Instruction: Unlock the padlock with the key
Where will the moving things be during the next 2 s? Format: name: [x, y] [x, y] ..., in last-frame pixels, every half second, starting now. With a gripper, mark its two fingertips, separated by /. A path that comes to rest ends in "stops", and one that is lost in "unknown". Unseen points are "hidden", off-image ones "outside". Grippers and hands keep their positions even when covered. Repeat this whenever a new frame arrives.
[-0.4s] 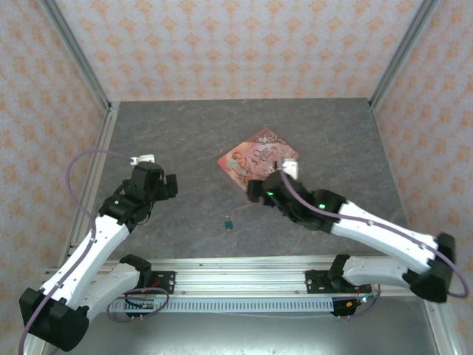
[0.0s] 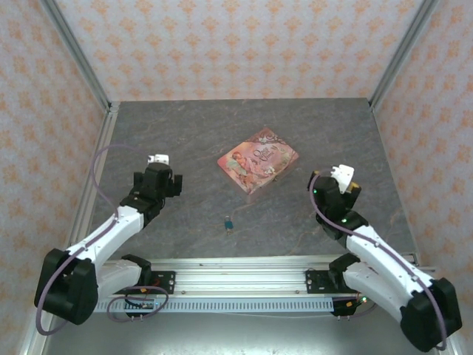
robot's left gripper: [145, 174]/[173, 176] [140, 176]/[167, 174] [145, 166]/[171, 165] stops
robot's right gripper: [321, 174]/[349, 183] [339, 169]/[363, 183] [335, 165]/[358, 177] [326, 162]/[351, 170] [324, 161]/[349, 169]

